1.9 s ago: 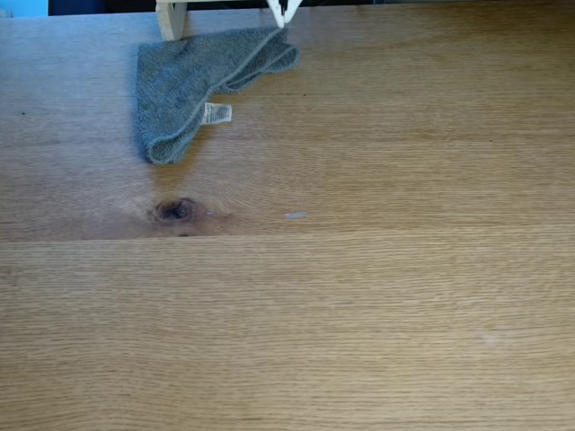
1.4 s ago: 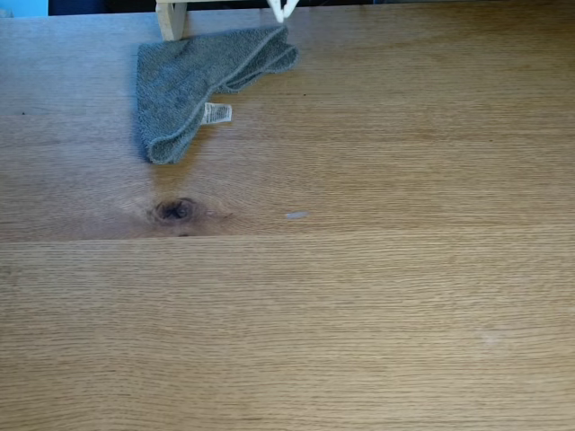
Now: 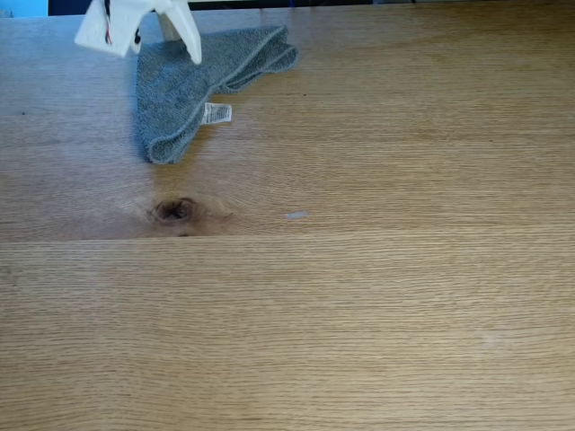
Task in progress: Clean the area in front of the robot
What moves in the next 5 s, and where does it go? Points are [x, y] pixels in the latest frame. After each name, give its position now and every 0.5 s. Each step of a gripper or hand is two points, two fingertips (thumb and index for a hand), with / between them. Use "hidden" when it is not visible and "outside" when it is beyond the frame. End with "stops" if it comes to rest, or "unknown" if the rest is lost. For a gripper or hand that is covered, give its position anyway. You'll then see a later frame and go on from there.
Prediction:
gray cloth: [198, 81] [175, 91] [151, 102] [130, 96] [179, 94] [293, 143] [335, 194] [266, 214] [231, 197] [227, 182] [207, 183]
white robot gripper: [140, 57]/[198, 63] [127, 62]/[167, 68] [114, 68]/[136, 74] [103, 50]/[116, 56] [156, 32]/[172, 34] [266, 92]/[283, 87] [308, 180]/[321, 174] [231, 211]/[244, 210] [194, 194]/[208, 196] [193, 179]/[207, 181] [171, 175]/[186, 178]

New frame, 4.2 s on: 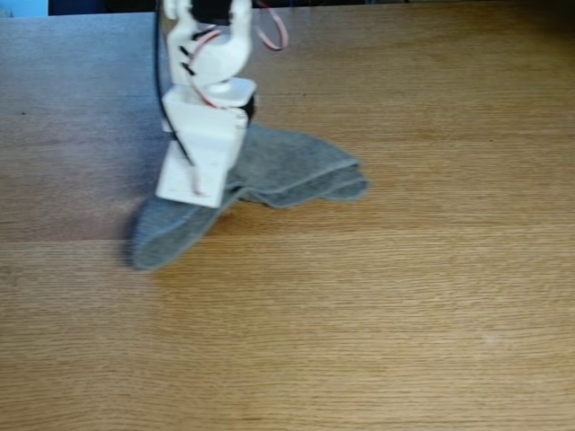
gray cloth: [240, 182] [219, 183] [198, 183] [259, 184] [339, 192] [221, 193] [197, 149] [123, 76] [109, 55] [127, 80] [131, 86]
white robot gripper: [206, 181]/[220, 183] [184, 178]/[199, 180] [163, 174]/[177, 176] [224, 173]/[238, 173] [302, 188]/[317, 186] [176, 184]/[191, 186] [157, 132]/[171, 135] [86, 29]/[103, 34] [70, 5]/[85, 10] [108, 58]/[150, 65] [241, 51]/[262, 50]
human hand: outside outside outside [573, 18]/[573, 40] outside [545, 36]/[544, 65] outside outside outside outside outside

